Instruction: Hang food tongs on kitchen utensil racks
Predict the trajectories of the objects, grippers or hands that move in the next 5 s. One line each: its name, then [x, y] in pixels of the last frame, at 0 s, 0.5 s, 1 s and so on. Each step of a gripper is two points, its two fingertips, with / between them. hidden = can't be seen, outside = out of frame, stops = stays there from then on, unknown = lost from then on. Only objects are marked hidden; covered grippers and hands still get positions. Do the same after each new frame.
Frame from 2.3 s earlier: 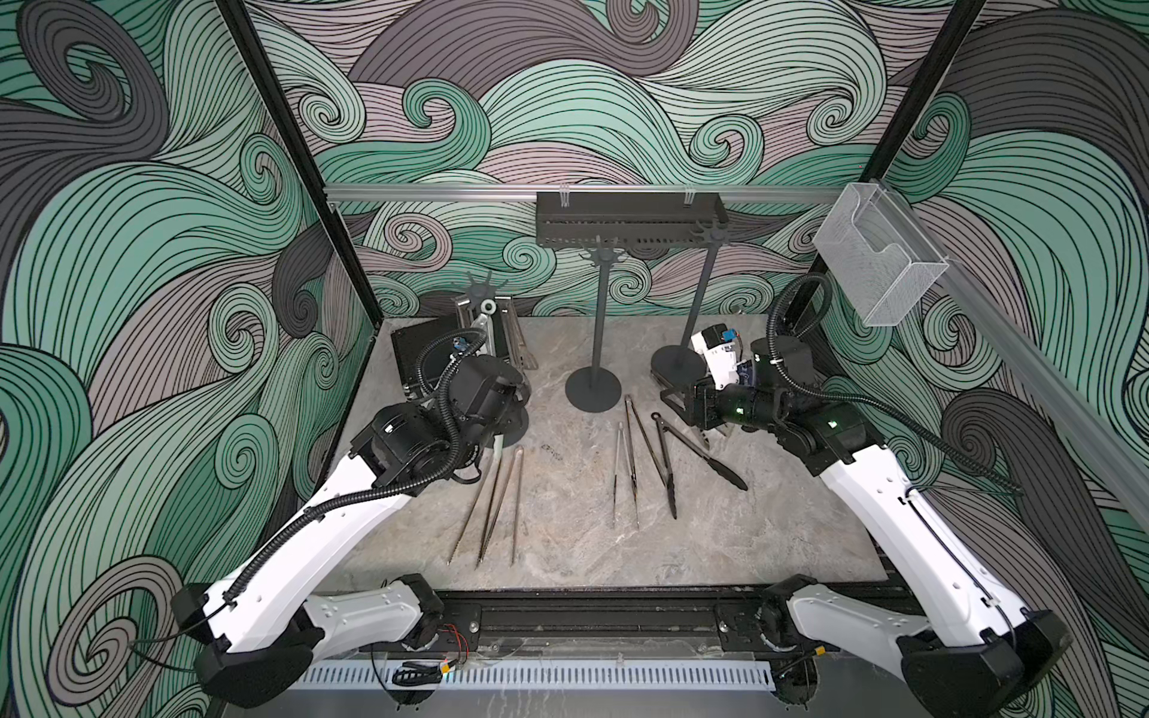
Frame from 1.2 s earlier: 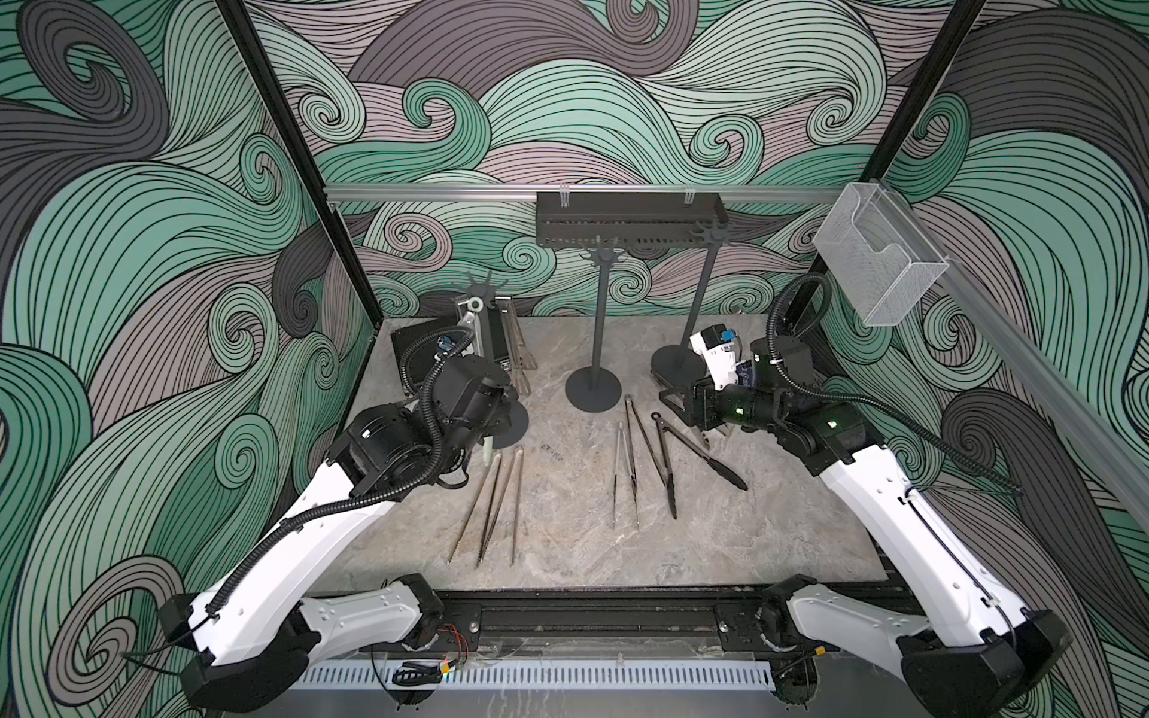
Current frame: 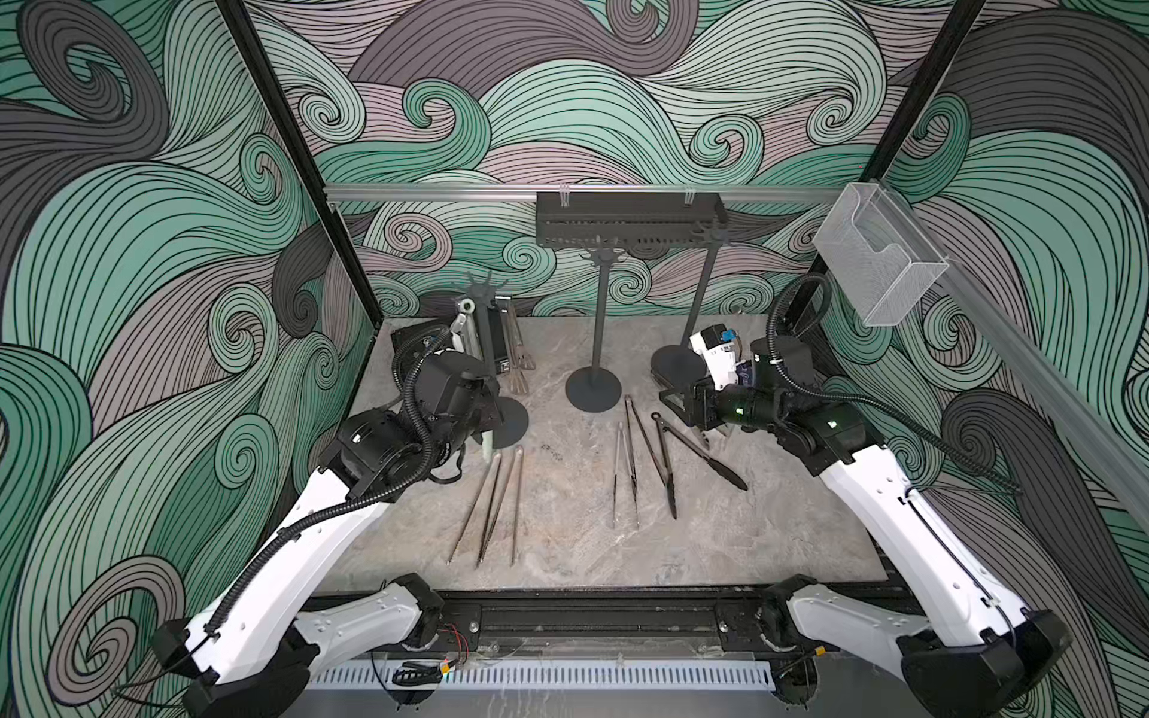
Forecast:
green-tipped tongs: [472, 382] [474, 381] [476, 380] [479, 374] [479, 367] [478, 362] stops
robot's left gripper: [481, 394]/[486, 392] [484, 394]/[488, 392] [488, 395]/[493, 394] [490, 394]/[495, 392] [493, 390]/[503, 387] [485, 393]/[511, 385] [467, 403]/[502, 397] [462, 417]/[499, 417] stops
robot's right gripper: [661, 396]/[680, 390] [660, 396]/[679, 390] [660, 396]/[678, 390] [659, 396]/[678, 390] [659, 396]/[678, 390] [661, 394]/[680, 389] [665, 393]/[686, 391] [704, 414]/[728, 418] [691, 430]/[711, 432] [687, 425]/[702, 426] [676, 418]/[688, 418]

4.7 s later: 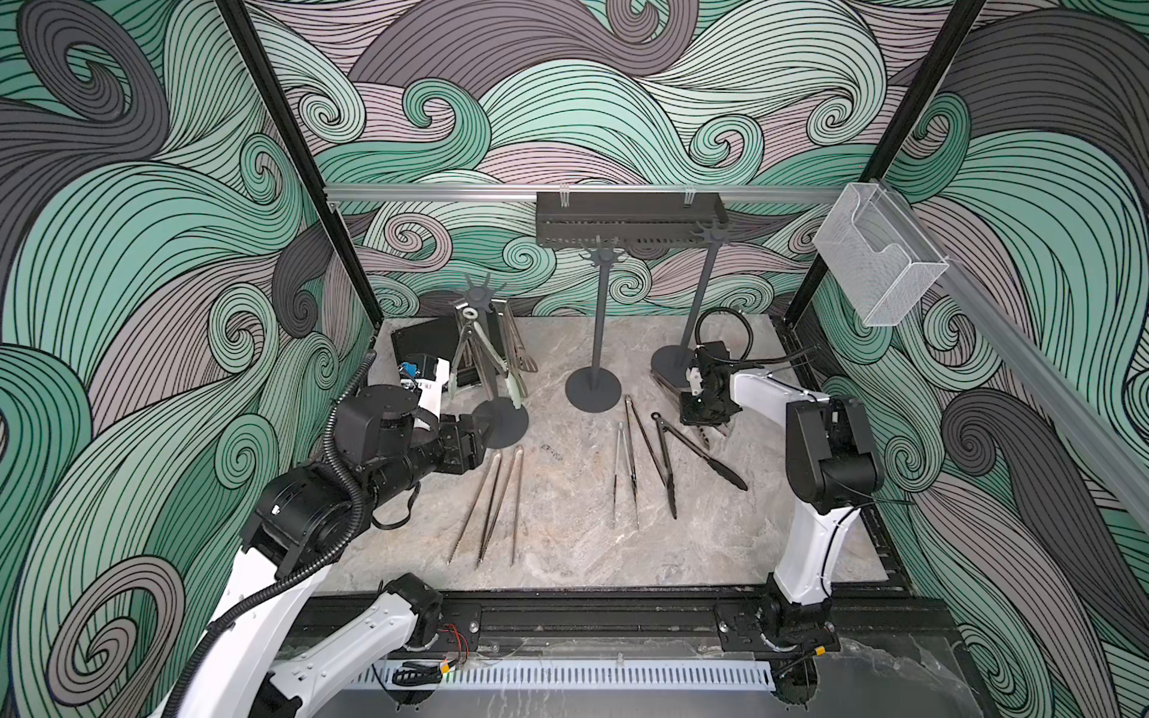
wide steel tongs: [691, 411] [691, 411] [691, 411] [689, 402] [686, 379] [677, 350] [663, 320] [654, 314] stops
robot's right gripper: [681, 420]/[696, 421] [678, 416]/[686, 416] [677, 419]/[680, 419] [681, 413]/[683, 413] [675, 397]/[677, 396] [665, 351]/[666, 351] [655, 327]/[656, 326] [645, 322]/[647, 321] [648, 320]/[650, 320] [653, 317]/[654, 316] [645, 323]/[646, 322]

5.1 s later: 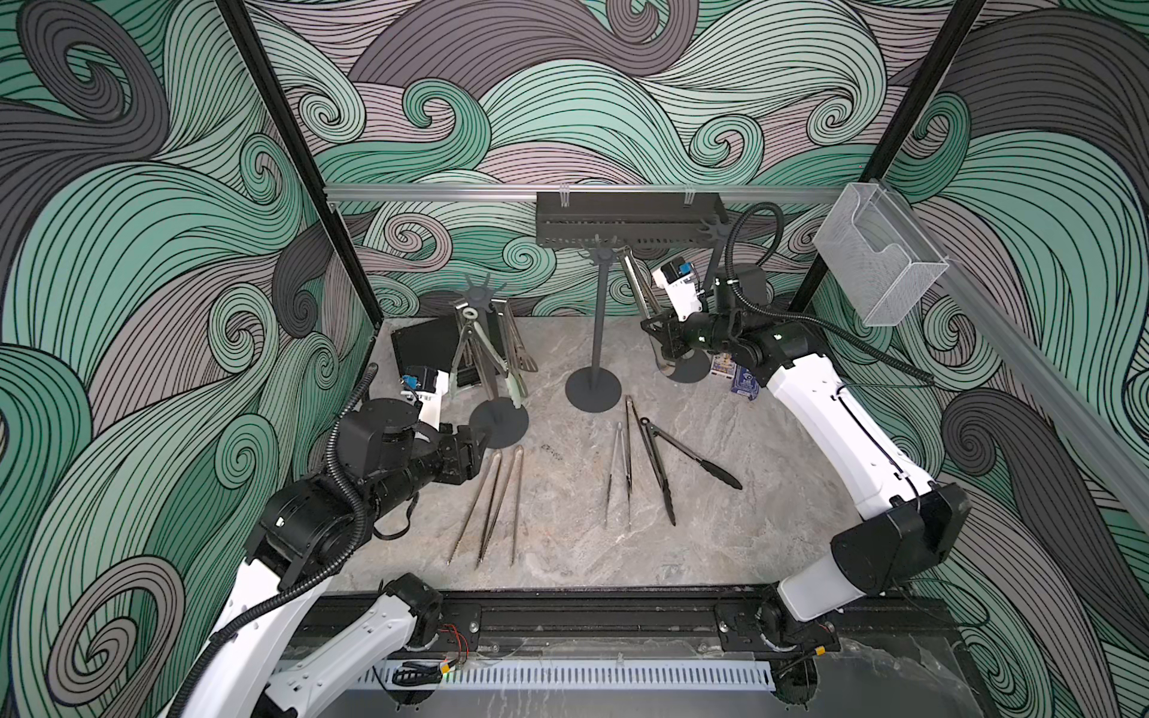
wide steel tongs: [650, 314] [646, 314] [655, 309] [659, 308] [659, 309] [656, 313] [649, 317] [640, 316] [627, 307] stops
robot's left gripper: [454, 427]/[490, 429] [455, 427]/[491, 429] [456, 426]/[492, 429] [458, 426]/[493, 429] [458, 426]/[493, 429] [458, 426]/[493, 429] [458, 427]/[494, 430] [459, 427]/[494, 429] [459, 427]/[494, 429] [461, 427]/[496, 429] [473, 462]/[505, 464]

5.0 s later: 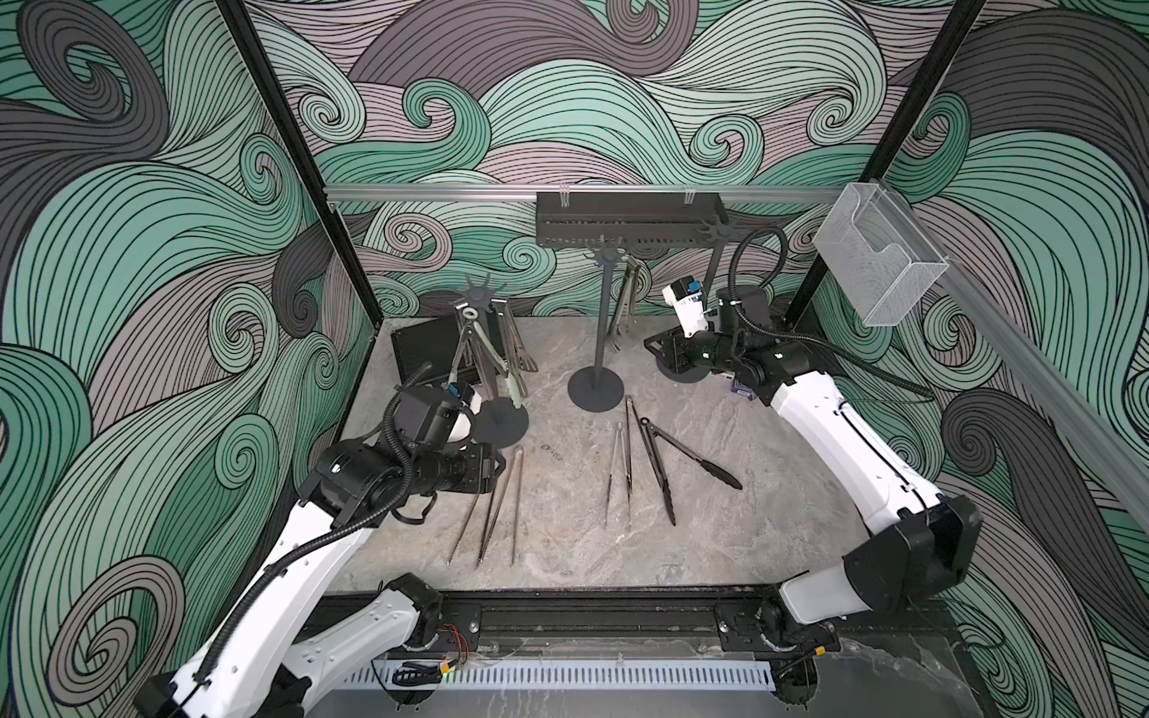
wide steel tongs: [623, 307] [601, 379] stops
black-tipped tongs: [682, 467] [682, 467] [682, 467] [682, 467] [682, 467] [682, 467] [682, 467] [667, 458] [663, 440] [647, 380] [641, 332]
slim steel tongs: [637, 442] [637, 442] [637, 442] [637, 442] [637, 442] [637, 442] [637, 442] [621, 418] stops
pale-tipped steel tongs: [618, 477] [618, 477] [618, 477] [618, 477] [618, 477] [618, 477] [618, 477] [569, 471] stops
robot's left gripper: [473, 462]/[505, 464] [477, 491]/[506, 491] [483, 496]/[511, 496] [491, 483]/[519, 484] [493, 478]/[520, 479] [493, 477]/[521, 478] [494, 477]/[522, 479] stops
robot's right gripper: [646, 343]/[657, 339] [634, 421]/[645, 416] [653, 433]/[666, 432] [656, 422]/[671, 425] [668, 432]/[685, 435] [676, 453]/[694, 452] [673, 450]/[690, 447] [676, 452]/[680, 451] [676, 440]/[679, 439] [651, 362]/[654, 360] [645, 320]/[648, 318]

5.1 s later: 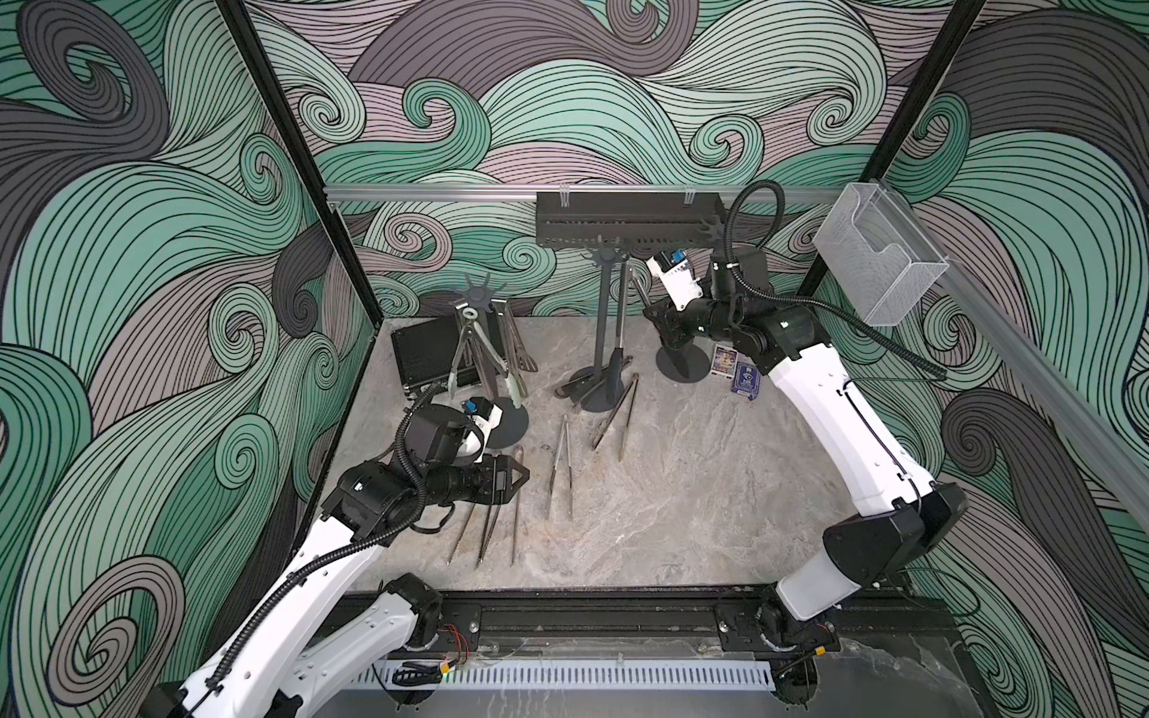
black-tipped tongs: [641, 323] [643, 320] [643, 320] [634, 320] [627, 320] [621, 322] [621, 318] [603, 312] [619, 316] stops
robot's left gripper: [502, 472]/[528, 475] [501, 472]/[528, 475] [501, 472]/[528, 475] [501, 472]/[528, 475] [501, 472]/[528, 475] [500, 473]/[527, 476] [499, 473]/[526, 476] [500, 476]/[526, 479] [498, 481]/[524, 484] [506, 500]/[527, 499] [519, 501]/[540, 502]
robot's right gripper: [648, 311]/[651, 309] [652, 311]/[656, 309] [650, 313]/[653, 311] [642, 315]/[646, 313] [637, 310]/[640, 308] [636, 326]/[644, 322] [641, 334]/[653, 329] [654, 373]/[671, 373] [628, 419]/[646, 423] [646, 429]/[664, 434] [675, 435]/[694, 440]

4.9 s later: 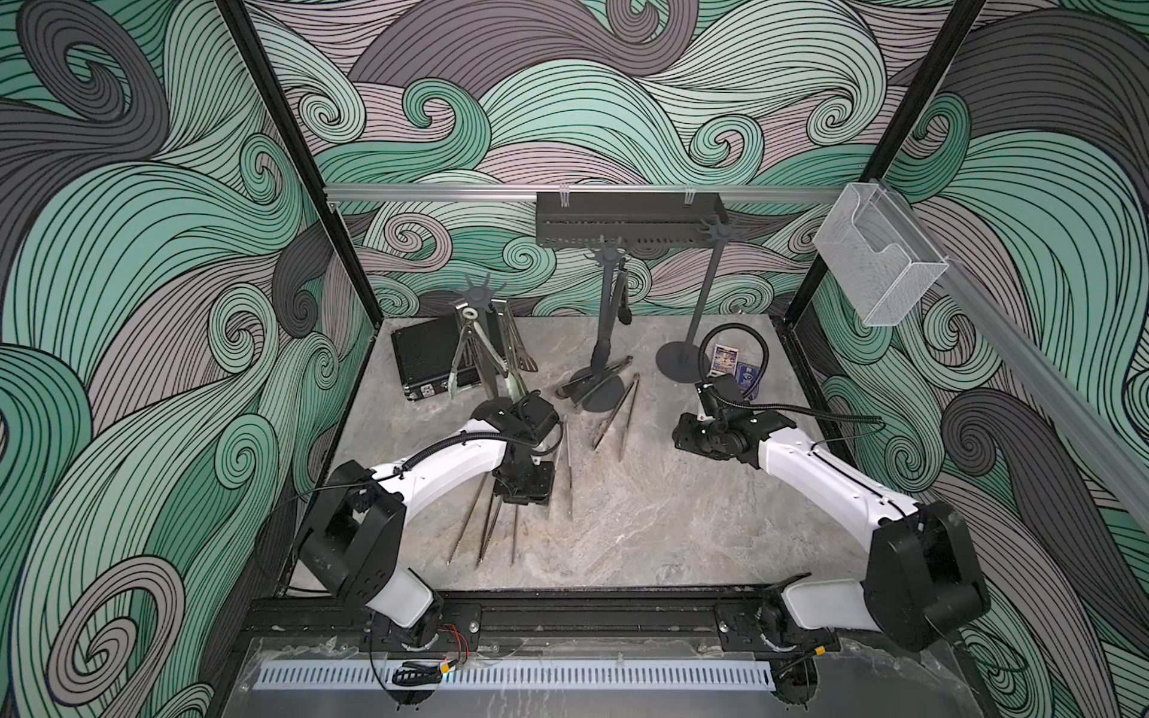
long steel tongs: [506, 506] [506, 506] [506, 506] [510, 513] [520, 505] [554, 438] [588, 369] [591, 327] [587, 313] [589, 316] [592, 321]
robot's left gripper: [527, 502]/[546, 503] [508, 508]/[526, 508] [511, 519]/[524, 519] [513, 521]/[515, 521] [524, 524]/[526, 524] [550, 465]/[552, 466] [592, 383]/[594, 384] [586, 341]/[588, 342] stops
robot's right gripper: [673, 435]/[692, 440] [675, 434]/[694, 439] [677, 434]/[696, 440] [678, 433]/[696, 439] [682, 429]/[700, 435] [707, 411]/[725, 417] stops

